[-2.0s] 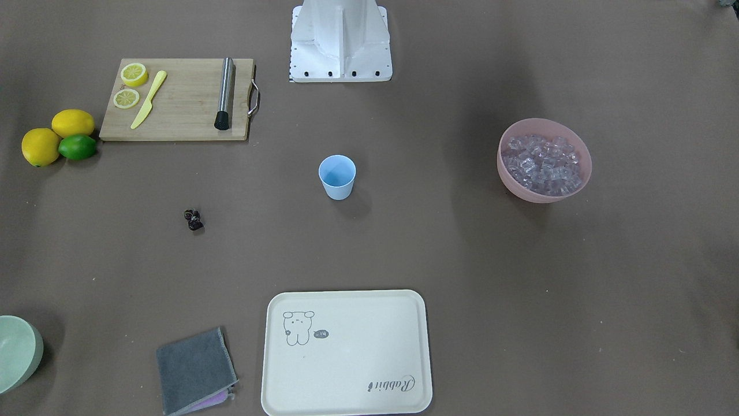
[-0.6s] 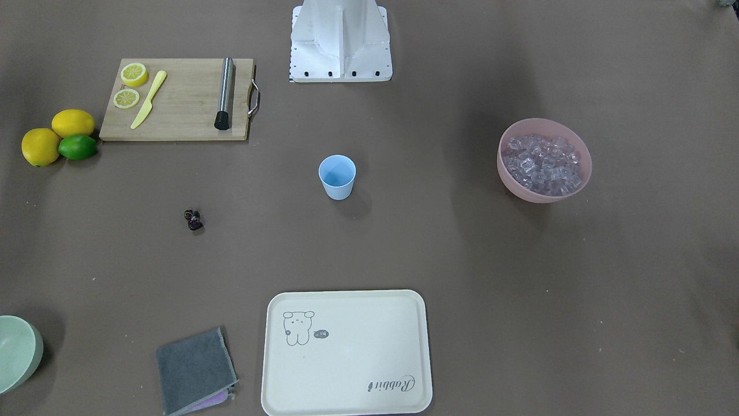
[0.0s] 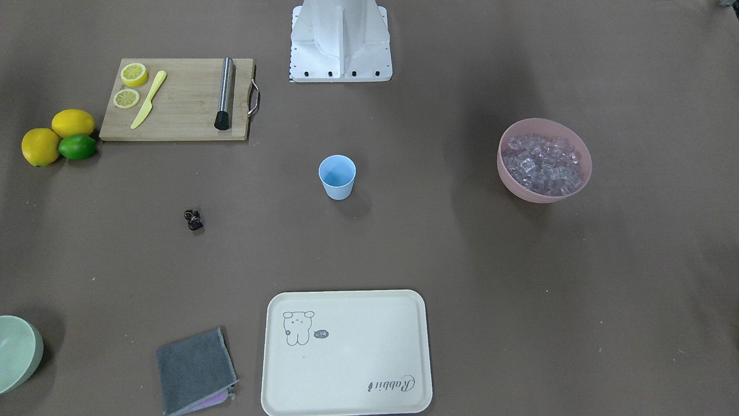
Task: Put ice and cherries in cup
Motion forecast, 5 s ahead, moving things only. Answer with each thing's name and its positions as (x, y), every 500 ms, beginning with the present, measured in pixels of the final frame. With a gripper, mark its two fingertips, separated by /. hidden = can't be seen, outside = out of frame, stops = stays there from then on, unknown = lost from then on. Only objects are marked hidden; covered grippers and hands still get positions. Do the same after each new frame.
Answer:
robot's left gripper: outside outside outside/(738, 88) outside/(726, 92) (738, 107)/(696, 97) (705, 118)/(660, 104) (651, 139)/(611, 121) (585, 158)/(552, 140) (547, 165)/(520, 148) (545, 166)/(519, 150) (546, 170)/(522, 155)

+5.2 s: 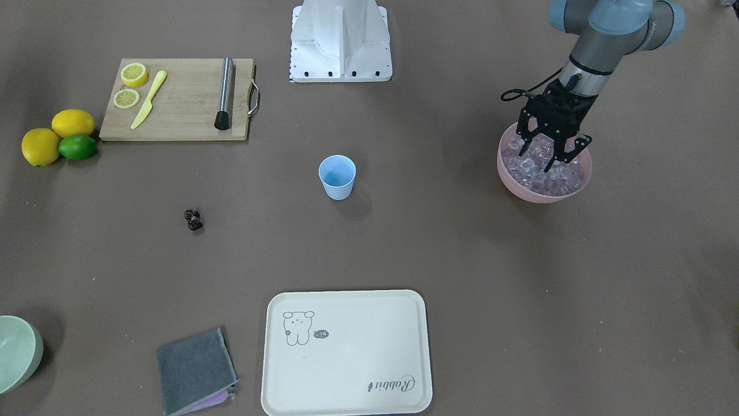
clear ice cube: (528, 165) (528, 165) (527, 163) (526, 161) (526, 158) (477, 146) (417, 131) (367, 144) (329, 161) (333, 174) (335, 180)
robot's left gripper: (546, 171)/(522, 156) (542, 174)/(521, 160) (540, 172)/(521, 160) (533, 168)/(519, 159) (529, 163)/(521, 157) (518, 144)/(509, 138) (424, 132)/(414, 127) (353, 147)/(342, 144) (332, 162)/(322, 159) (337, 163)/(322, 159) (354, 158)/(315, 146)

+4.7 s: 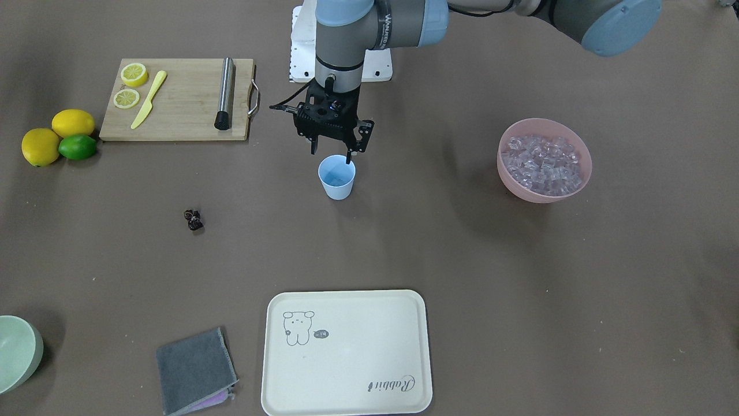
robot's left gripper: (341, 162)/(318, 156) (380, 152)/(341, 139) (450, 134)/(412, 121) (510, 129)/(473, 120) (541, 130)/(507, 126) (568, 133)/(535, 130) (565, 137)/(536, 133) (568, 140)/(542, 134) (575, 141)/(548, 136) (569, 143)/(543, 138) (573, 148)/(548, 141)

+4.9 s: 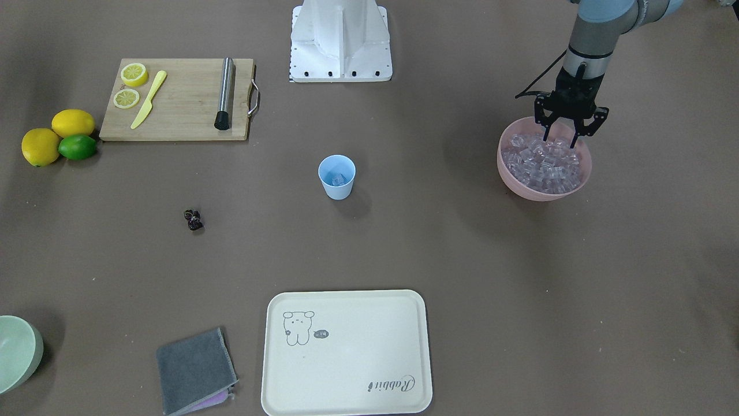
clear ice cube: (560, 143) (560, 143) (560, 143) (561, 143) (540, 138) (508, 130) (447, 135) (375, 146) (361, 160) (347, 173) (341, 180)
robot's left gripper: (571, 146)/(546, 140) (575, 150)/(550, 144) (571, 150)/(552, 145) (566, 149)/(556, 146) (565, 139)/(554, 137) (527, 130)/(517, 127) (448, 139)/(437, 137) (363, 157)/(352, 156) (338, 164)/(328, 162) (340, 164)/(321, 161) (383, 152)/(351, 147)

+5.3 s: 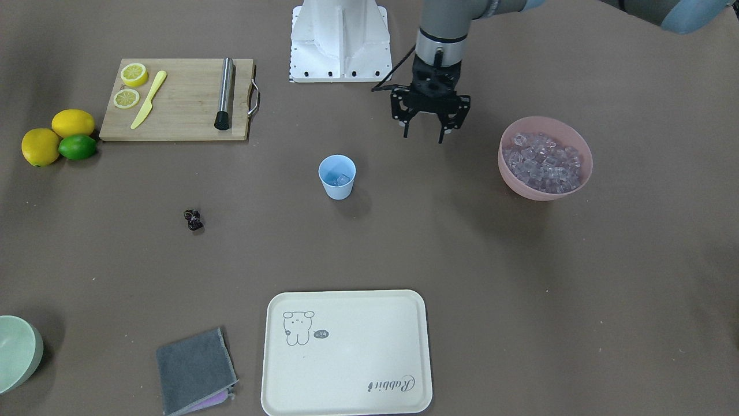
clear ice cube: (558, 171) (558, 171) (558, 171) (558, 171) (558, 171) (557, 171) (556, 171) (555, 171) (523, 164) (491, 157) (438, 155)
robot's left gripper: (438, 141)/(406, 136) (517, 123)/(486, 121) (547, 136)/(521, 137) (570, 147)/(545, 147) (577, 160)/(551, 161) (574, 166)/(548, 166) (566, 168)/(541, 169) (561, 170)/(544, 171) (558, 171)/(549, 171) (533, 154)/(524, 154) (431, 146)/(421, 147)

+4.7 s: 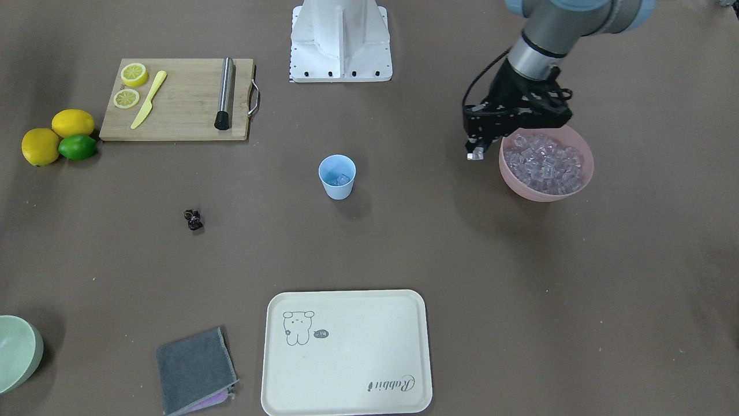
clear ice cube: (475, 154) (403, 157) (353, 161) (347, 167) (342, 172) stops
dark cherries: (194, 218) (194, 218) (194, 218) (194, 218) (194, 218) (194, 218) (194, 218) (194, 218) (206, 216) (227, 207) (265, 189)
robot's left gripper: (484, 151)/(474, 152) (394, 148)/(384, 149) (346, 162)/(335, 164) (342, 165)/(320, 168) (363, 149)/(321, 153) (367, 143)/(326, 146) (369, 143)/(327, 146) (369, 143)/(327, 146) (371, 145)/(329, 149) (392, 135)/(351, 138) (464, 141)/(422, 141)
robot's right gripper: outside outside (4, 139)/outside (115, 157)/(67, 176) (183, 184)/(142, 200) (193, 199)/(158, 211) (203, 210)/(173, 217) (198, 207)/(189, 209) (191, 207)/(191, 207) (229, 198)/(229, 198) (301, 165)/(301, 165)

